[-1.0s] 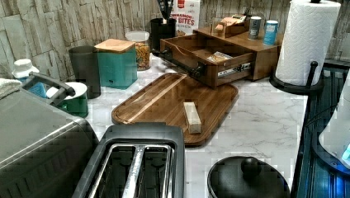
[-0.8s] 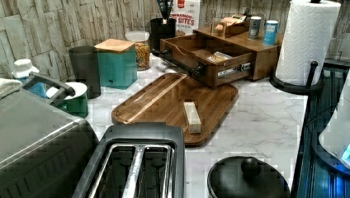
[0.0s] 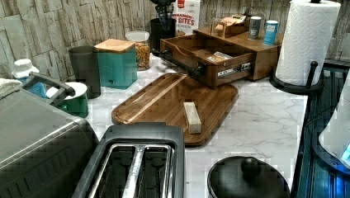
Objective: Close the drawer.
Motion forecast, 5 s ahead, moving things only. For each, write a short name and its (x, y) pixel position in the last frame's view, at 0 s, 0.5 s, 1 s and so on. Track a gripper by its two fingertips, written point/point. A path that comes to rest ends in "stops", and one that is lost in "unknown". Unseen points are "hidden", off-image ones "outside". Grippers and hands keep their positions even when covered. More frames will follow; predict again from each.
wooden drawer with black handle: (207, 58) (207, 58) (207, 58) (207, 58) (207, 58) (207, 58) (210, 58) (219, 56) (231, 53) (236, 52) (237, 52)
black robot gripper: (164, 29)/(166, 30) (155, 44)/(158, 45) (151, 59)/(154, 60) (155, 62)/(157, 63) (156, 67)/(159, 68) (157, 71)/(160, 72) (164, 70)/(167, 71) (178, 65)/(180, 66) (194, 60)/(196, 62) (201, 58)/(203, 59) (205, 56)/(208, 57)

